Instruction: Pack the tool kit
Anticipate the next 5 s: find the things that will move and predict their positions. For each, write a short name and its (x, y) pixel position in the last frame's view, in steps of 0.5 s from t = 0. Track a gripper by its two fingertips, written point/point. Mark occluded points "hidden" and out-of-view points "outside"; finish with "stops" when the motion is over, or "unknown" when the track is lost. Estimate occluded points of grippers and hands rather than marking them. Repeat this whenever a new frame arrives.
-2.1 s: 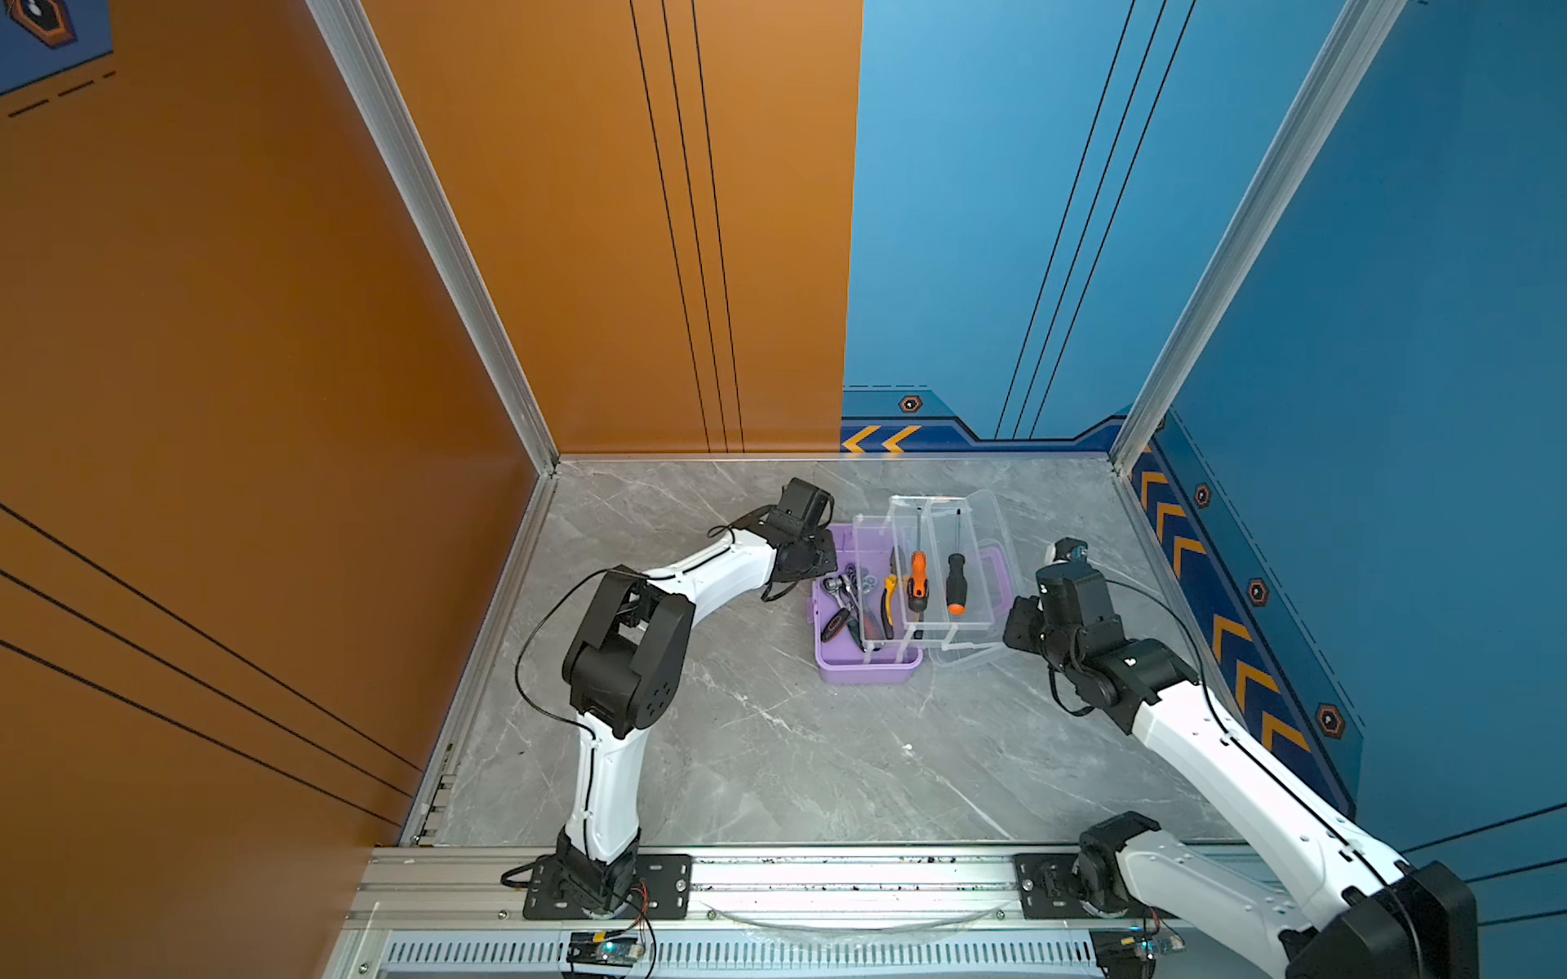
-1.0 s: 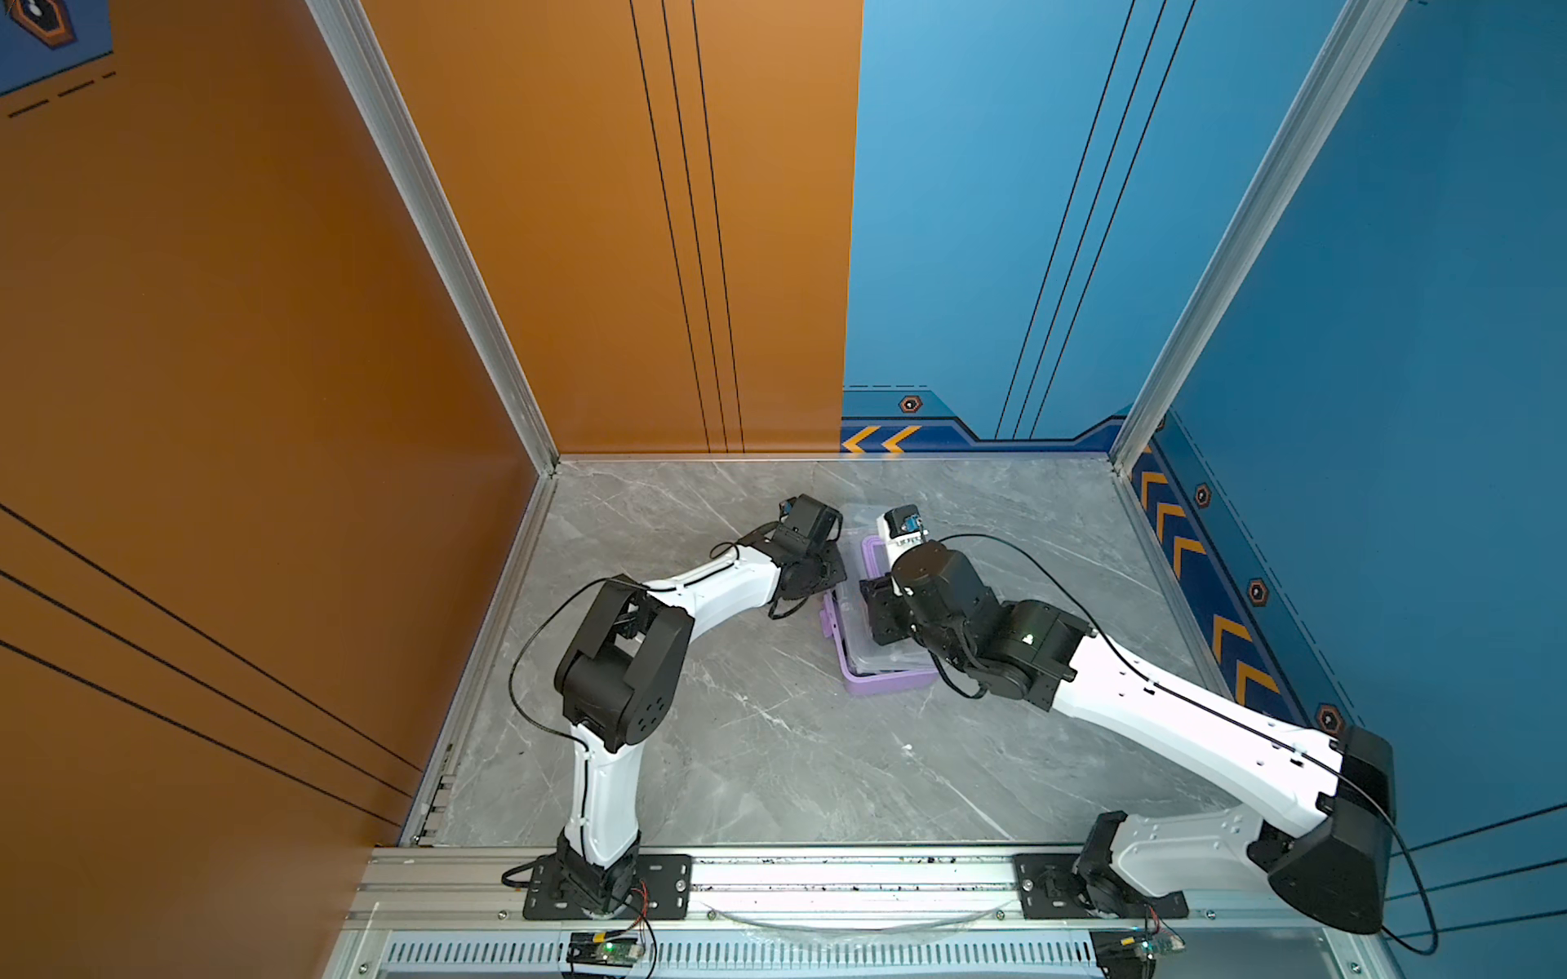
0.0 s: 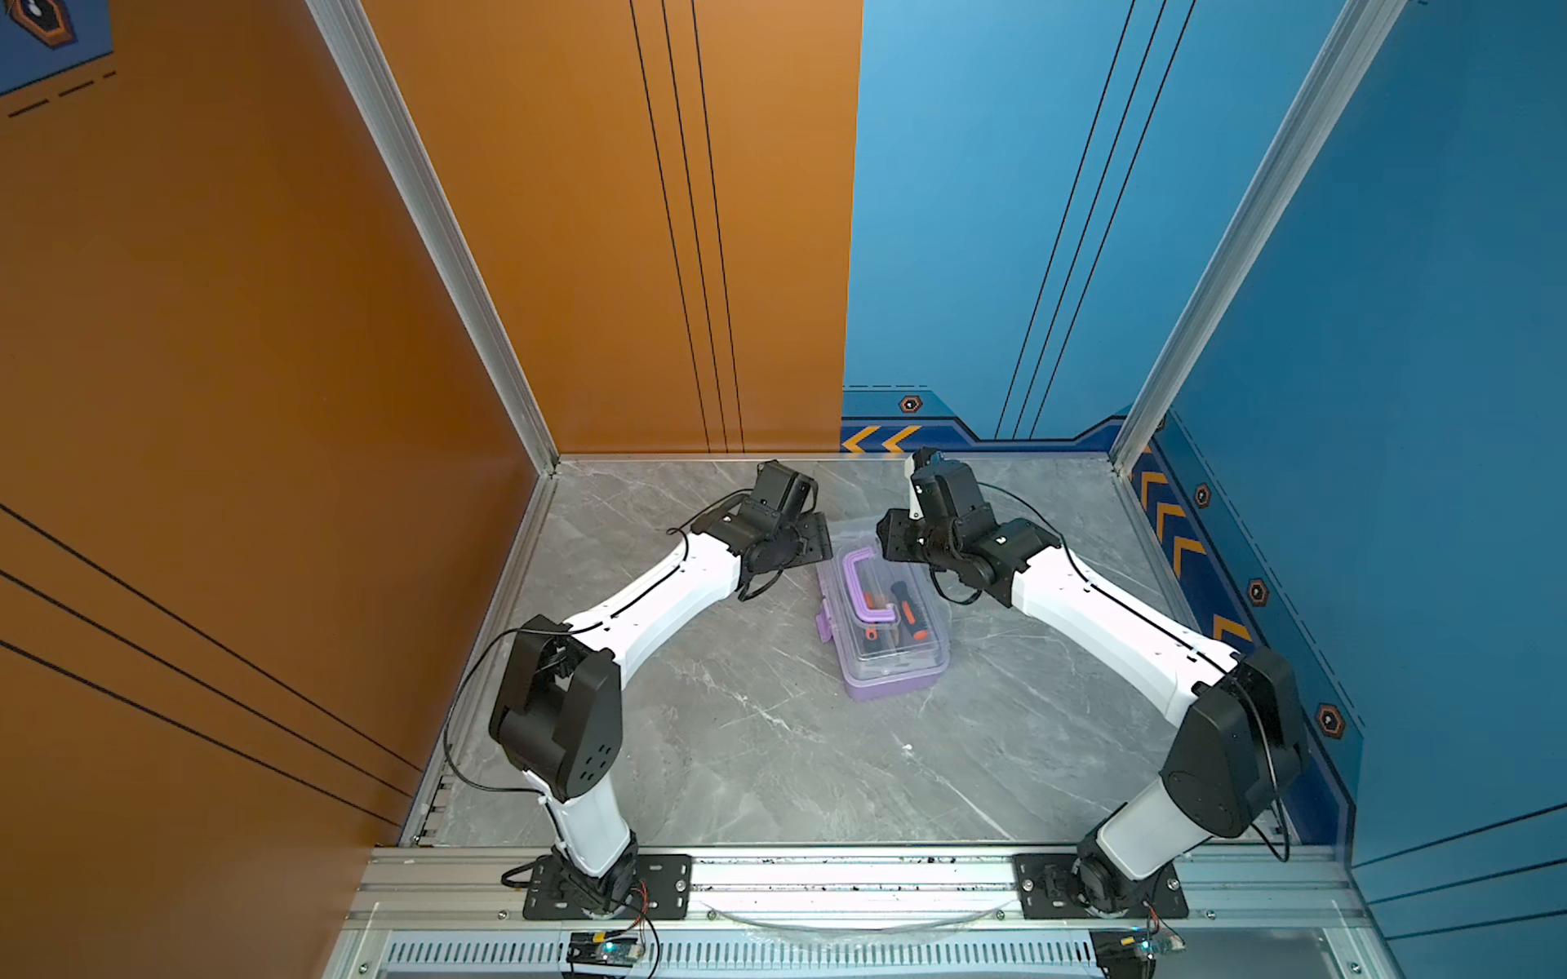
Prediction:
robot's left gripper: (782, 548)/(824, 538) (734, 573)/(793, 562) (755, 646)/(812, 648) (783, 655)/(834, 666) (785, 639)/(834, 650) (783, 625)/(831, 635) (781, 617)/(827, 626) stops
robot's right gripper: (878, 528)/(898, 529) (862, 535)/(882, 536) (868, 570)/(888, 571) (873, 583)/(891, 584) (872, 581)/(889, 583) (871, 582)/(888, 583) (871, 582)/(887, 583) (869, 583)/(885, 584) (864, 588)/(879, 588) (864, 599)/(879, 600) (862, 602)/(876, 603)

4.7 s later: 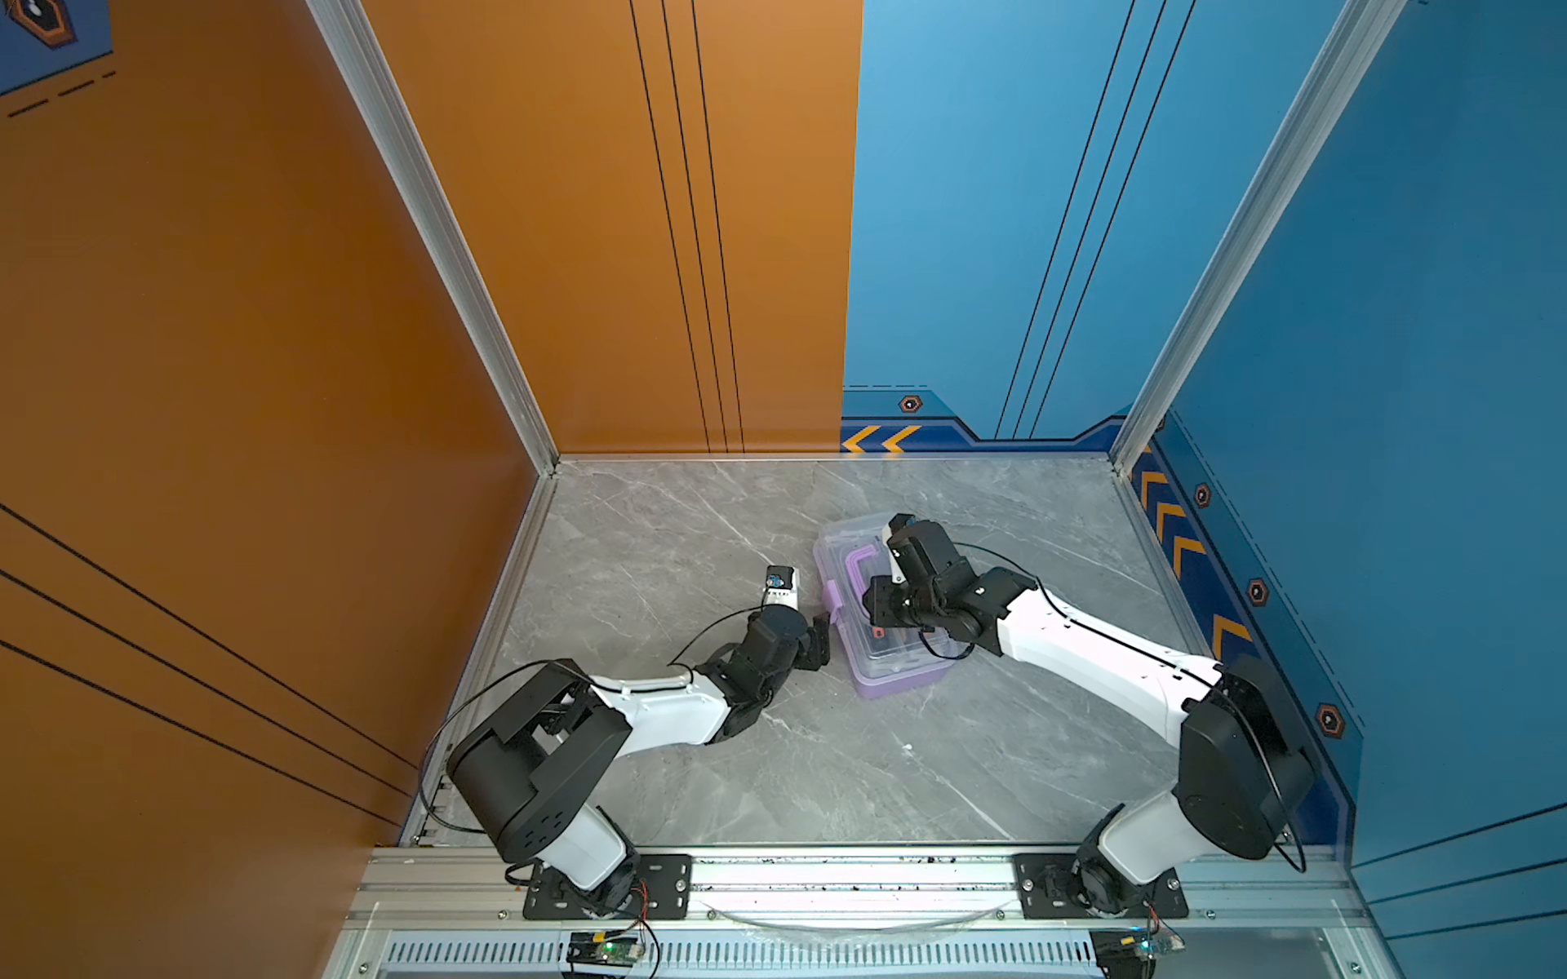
robot's left gripper: (787, 614)/(828, 618) (790, 612)/(827, 612) (796, 609)/(830, 608) (797, 612)/(830, 608) (796, 612)/(830, 608) (796, 612)/(830, 608) (797, 611)/(831, 607) (800, 608)/(833, 605) (818, 603)/(839, 600) (827, 597)/(834, 595) (800, 605)/(824, 600)

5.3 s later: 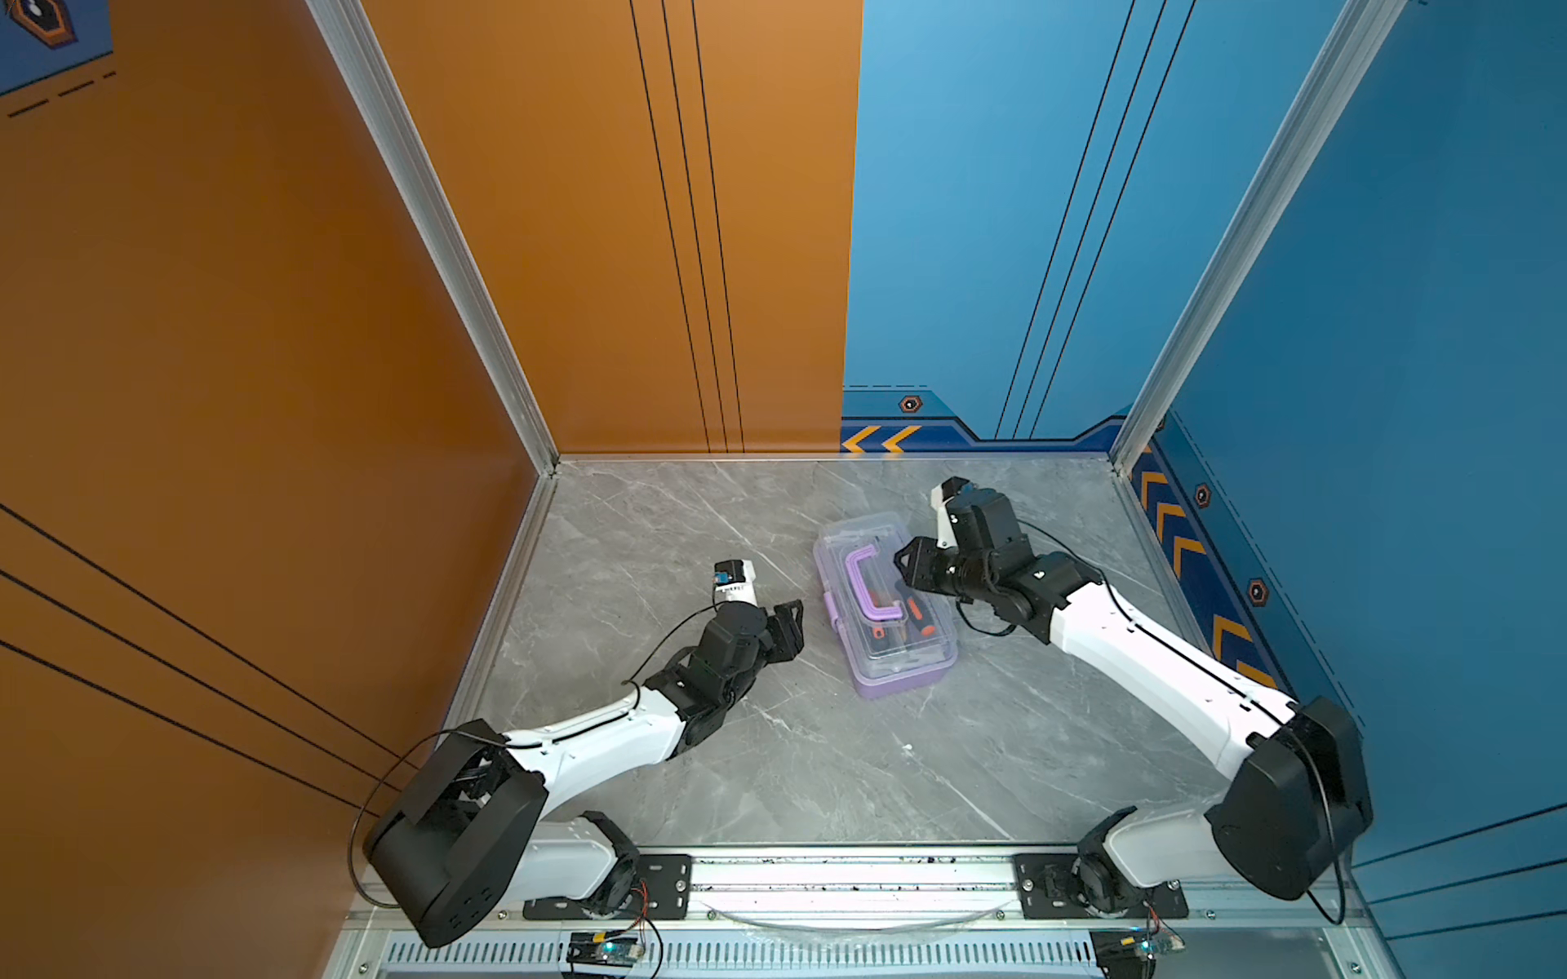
robot's left gripper: (767, 611)/(800, 605) (755, 634)/(787, 628) (770, 634)/(800, 628) (778, 593)/(806, 583) (787, 623)/(814, 614) (800, 609)/(823, 601) (807, 601)/(820, 595) (808, 605)/(818, 600) stops
robot's right gripper: (896, 558)/(913, 562) (946, 588)/(965, 597) (931, 617)/(949, 624) (889, 546)/(908, 550) (864, 578)/(883, 580) (859, 587)/(877, 589) stops

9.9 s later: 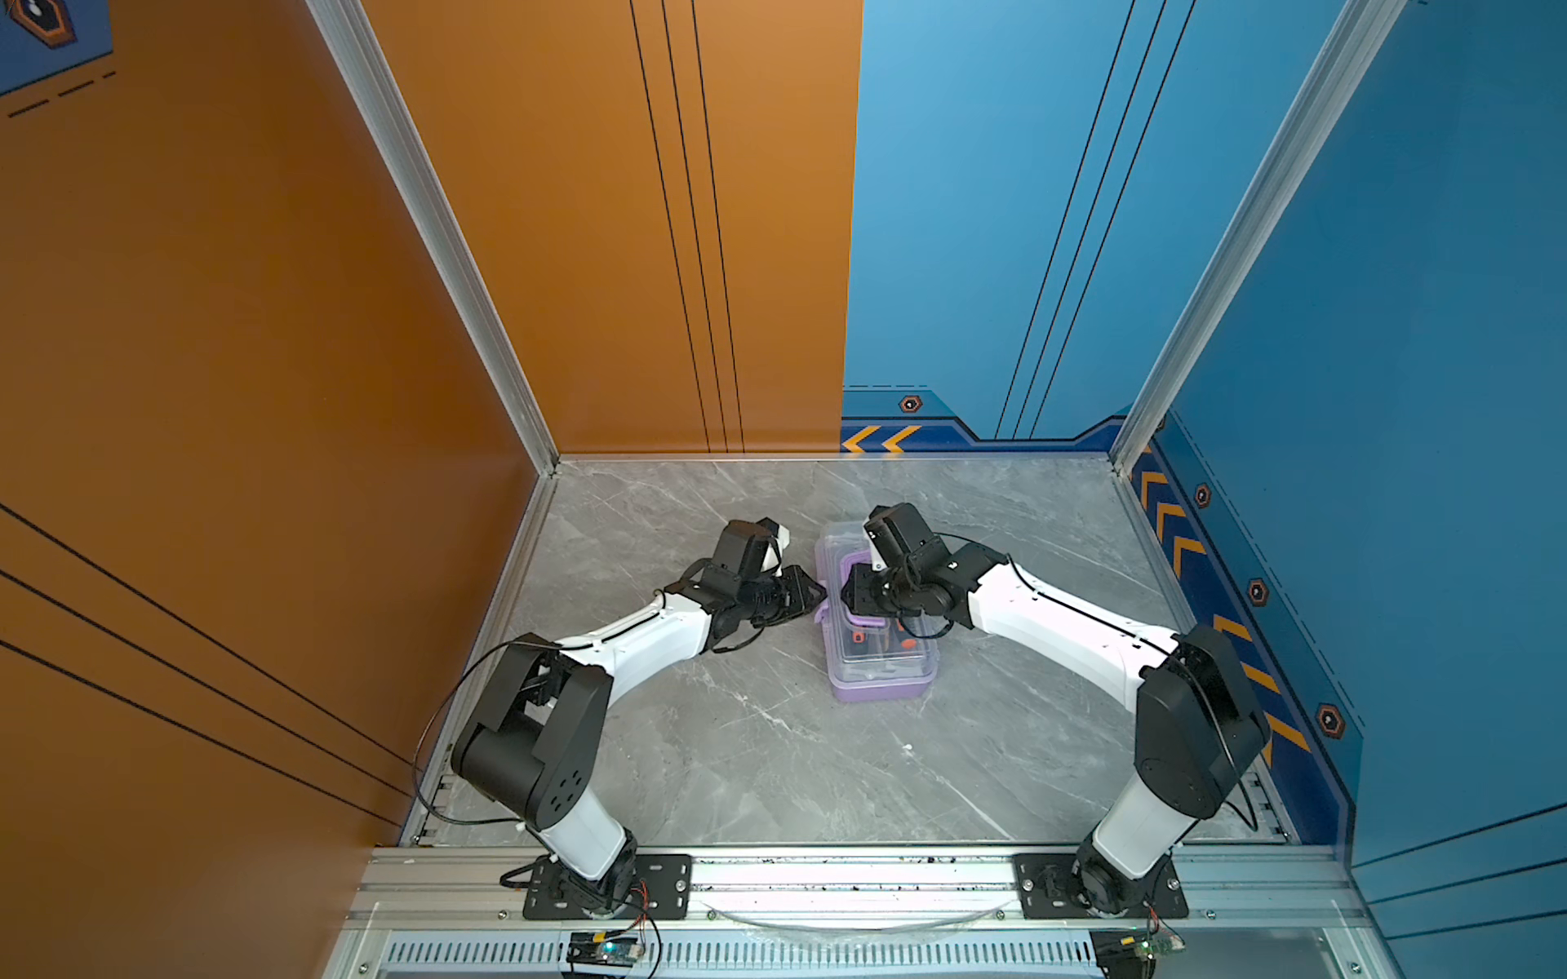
robot's left gripper: (817, 600)/(828, 595) (819, 614)/(829, 611) (820, 612)/(832, 608) (825, 604)/(836, 600) (828, 600)/(839, 594) (830, 599)/(839, 590) (824, 611)/(839, 597) (805, 595)/(838, 577) (740, 557)/(797, 551) (620, 577)/(684, 569) (578, 614)/(637, 599)
robot's right gripper: (843, 596)/(862, 597) (841, 595)/(861, 596) (844, 592)/(864, 594) (843, 590)/(863, 592) (846, 589)/(864, 592) (845, 587)/(861, 592) (845, 580)/(860, 586) (852, 584)/(873, 590) (893, 542)/(952, 551) (986, 592)/(1056, 590) (1012, 594)/(1081, 598)

